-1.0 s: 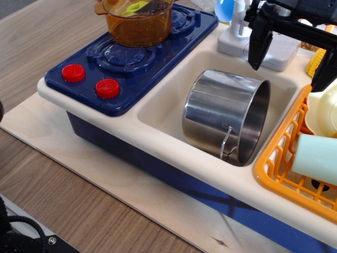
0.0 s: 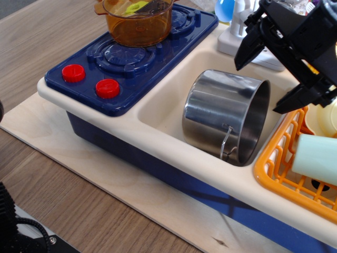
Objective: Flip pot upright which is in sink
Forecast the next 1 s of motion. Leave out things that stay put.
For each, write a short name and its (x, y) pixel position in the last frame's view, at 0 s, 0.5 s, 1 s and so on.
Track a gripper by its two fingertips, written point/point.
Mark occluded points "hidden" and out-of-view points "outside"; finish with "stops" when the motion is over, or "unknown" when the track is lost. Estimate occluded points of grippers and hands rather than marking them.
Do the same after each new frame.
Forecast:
black robot gripper: (237, 70)/(274, 110) (215, 76)/(247, 110) (196, 79)/(213, 93)

